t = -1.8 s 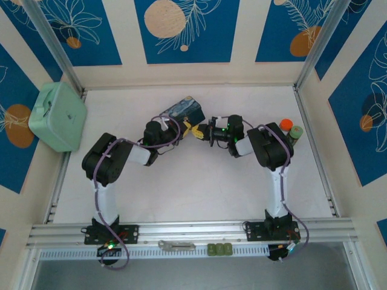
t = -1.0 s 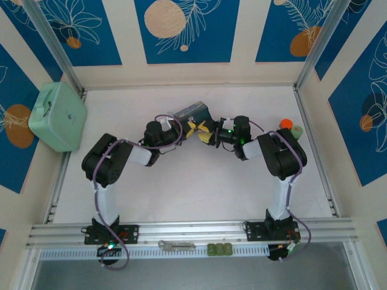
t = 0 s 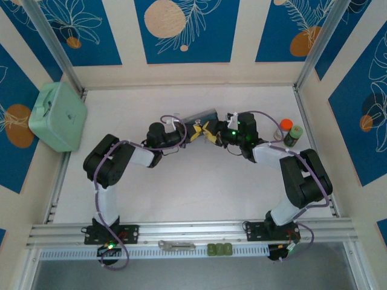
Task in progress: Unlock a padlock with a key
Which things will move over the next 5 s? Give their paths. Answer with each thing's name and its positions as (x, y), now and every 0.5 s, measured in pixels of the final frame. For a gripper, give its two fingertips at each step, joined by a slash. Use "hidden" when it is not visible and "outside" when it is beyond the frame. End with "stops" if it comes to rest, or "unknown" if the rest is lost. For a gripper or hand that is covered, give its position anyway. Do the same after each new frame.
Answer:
blue Starry Night tin box: (200, 123) (199, 122) (192, 118) (191, 119) (191, 120) (196, 121) (195, 125) (196, 130) stops
small black padlock: (200, 129) (198, 127) (193, 130) (192, 127) (191, 127) (196, 131) (196, 140) (197, 147) stops
small silver keys on ring: (204, 135) (201, 132) (198, 134) (197, 131) (195, 136) (202, 137) (201, 146) (202, 153) stops
left gripper: (201, 129)/(199, 133) (200, 128)/(198, 132) (195, 131)/(193, 135) (193, 127)/(192, 130) (193, 127)/(191, 131) (198, 132)/(195, 136) (197, 140)/(194, 143) (196, 144)/(193, 148) (193, 143)/(190, 147) (188, 141)/(185, 145) (190, 140)/(187, 145)
right gripper: (203, 128)/(205, 133) (202, 130)/(203, 134) (198, 132)/(199, 135) (197, 129)/(197, 132) (197, 128)/(195, 138) (204, 127)/(202, 143) (209, 129)/(211, 142) (211, 132)/(214, 144) (204, 135)/(207, 144) (194, 138)/(198, 144) (196, 139)/(200, 144)

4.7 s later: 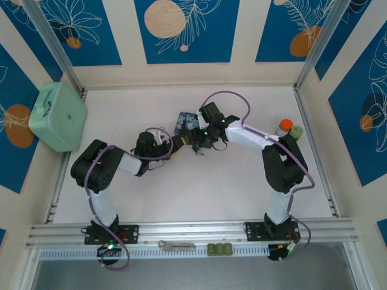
blue Starry Night tin box: (195, 130) (195, 128) (196, 126) (196, 125) (196, 125) (197, 125) (198, 125) (200, 124) (201, 125) (205, 124) (208, 125)
small black padlock: (196, 147) (197, 146) (197, 145) (199, 144) (202, 143) (204, 143) (205, 142) (207, 141) (208, 141) (208, 137) (208, 134)
small silver keys on ring: (200, 153) (200, 152) (200, 151) (202, 150) (205, 148) (207, 147) (210, 145) (212, 144) (215, 146) (215, 141) (215, 138)
left gripper: (187, 140)/(184, 144) (193, 140)/(190, 145) (198, 141)/(196, 146) (203, 140)/(200, 146) (207, 139)/(204, 145) (208, 140)/(205, 146) (208, 142)/(205, 146) (209, 140)/(206, 144) (207, 140)/(205, 143) (207, 136)/(205, 139) (209, 133)/(206, 137)
right gripper: (190, 139)/(194, 144) (200, 138)/(203, 143) (210, 137)/(213, 142) (214, 137)/(216, 142) (213, 137)/(216, 142) (212, 138)/(215, 143) (211, 140)/(213, 144) (211, 140)/(213, 144) (215, 140)/(216, 145) (216, 137)/(218, 141) (216, 136)/(217, 139)

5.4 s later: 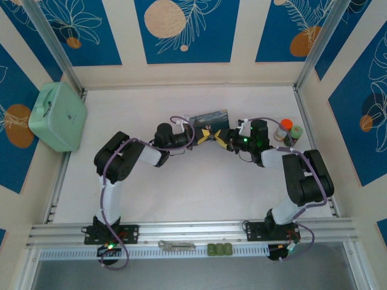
blue Starry Night tin box: (209, 126) (207, 125) (205, 125) (204, 125) (202, 124) (200, 124) (197, 129) (201, 128) (207, 127) stops
small black padlock: (209, 135) (207, 136) (206, 137) (204, 136) (200, 134) (198, 134) (198, 141) (201, 142) (207, 144) stops
small silver keys on ring: (215, 138) (213, 139) (212, 140) (209, 140) (203, 140) (199, 140) (200, 147) (206, 146) (213, 146) stops
left gripper: (209, 134)/(207, 137) (208, 134)/(205, 138) (206, 135)/(204, 139) (204, 135)/(202, 139) (202, 133)/(199, 137) (200, 133)/(197, 137) (201, 137)/(193, 147) (194, 134)/(189, 142) (192, 132)/(187, 138) stops
right gripper: (215, 135)/(216, 138) (213, 137)/(215, 140) (212, 139)/(213, 142) (208, 139)/(209, 142) (202, 138)/(202, 141) (198, 138)/(197, 142) (197, 145)/(197, 149) (203, 144)/(203, 147) (212, 144)/(212, 147) stops

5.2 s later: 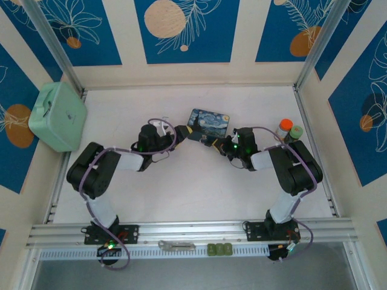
blue Starry Night tin box: (207, 127) (207, 126) (202, 127) (199, 128) (197, 129) (198, 128) (198, 128) (198, 127) (197, 126) stops
small black padlock: (208, 144) (208, 144) (202, 144) (197, 144) (194, 146) (195, 146) (196, 146) hidden hidden hidden hidden
small silver keys on ring: (214, 146) (214, 146) (208, 147) (204, 147) (201, 149) (202, 150) (202, 150) (203, 150) (203, 150) hidden hidden
left gripper: (192, 130)/(186, 137) (191, 129)/(186, 135) (191, 131)/(185, 137) (190, 132)/(184, 138) (189, 133)/(183, 139) (187, 132)/(181, 139) (185, 131)/(179, 138) (183, 130)/(177, 138) (179, 135)/(171, 145) stops
right gripper: (213, 144)/(214, 147) (213, 144)/(214, 147) (207, 144)/(208, 148) (202, 145)/(203, 149) (199, 147)/(200, 150) (197, 145)/(199, 149) (196, 143)/(198, 148) (190, 143)/(194, 148) (186, 142)/(192, 149) stops

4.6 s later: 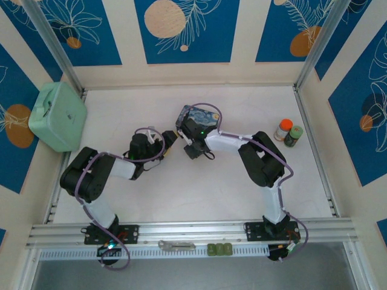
left gripper: (178, 136)/(171, 147) (178, 135)/(170, 146) (177, 134)/(170, 146) (173, 133)/(166, 144) (167, 131)/(160, 140) (160, 129)/(154, 137) (159, 128)/(152, 136) (157, 128)/(151, 136) (149, 126)/(144, 134) (144, 126)/(139, 134) (139, 126)/(135, 134)
right gripper: (187, 147)/(193, 153) (188, 144)/(193, 150) (188, 141)/(193, 146) (193, 143)/(197, 148) (200, 149)/(203, 154) (208, 155)/(210, 160) (206, 157)/(208, 163) (206, 152)/(209, 159) (216, 138)/(218, 144) (226, 137)/(228, 144) (236, 137)/(238, 145)

